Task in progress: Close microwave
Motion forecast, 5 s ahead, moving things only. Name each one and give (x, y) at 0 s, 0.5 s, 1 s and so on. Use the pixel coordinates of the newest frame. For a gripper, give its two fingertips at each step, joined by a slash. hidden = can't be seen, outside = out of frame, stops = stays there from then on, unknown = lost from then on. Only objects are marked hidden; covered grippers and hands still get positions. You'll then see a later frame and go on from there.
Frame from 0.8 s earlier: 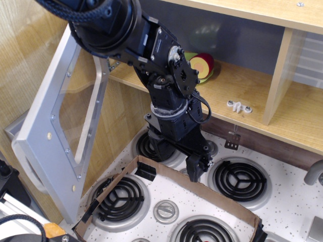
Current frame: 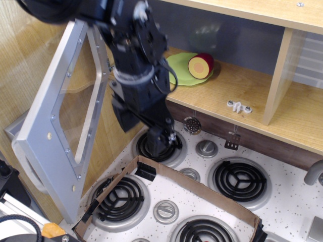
gray microwave door: (69, 112) (69, 112) (69, 112) (70, 112) (79, 110) (88, 108) (111, 103) (151, 92) (179, 72) (189, 63) (189, 63)
black robot gripper: (127, 130)/(157, 155) (84, 83)/(110, 114) (55, 49)/(74, 85) (30, 43)/(45, 79) (39, 62)/(53, 95) (49, 82)/(61, 110) (74, 89)/(88, 114) (119, 77)/(141, 101) (152, 86)/(175, 107) (166, 98)/(190, 117) (173, 91)/(196, 111)

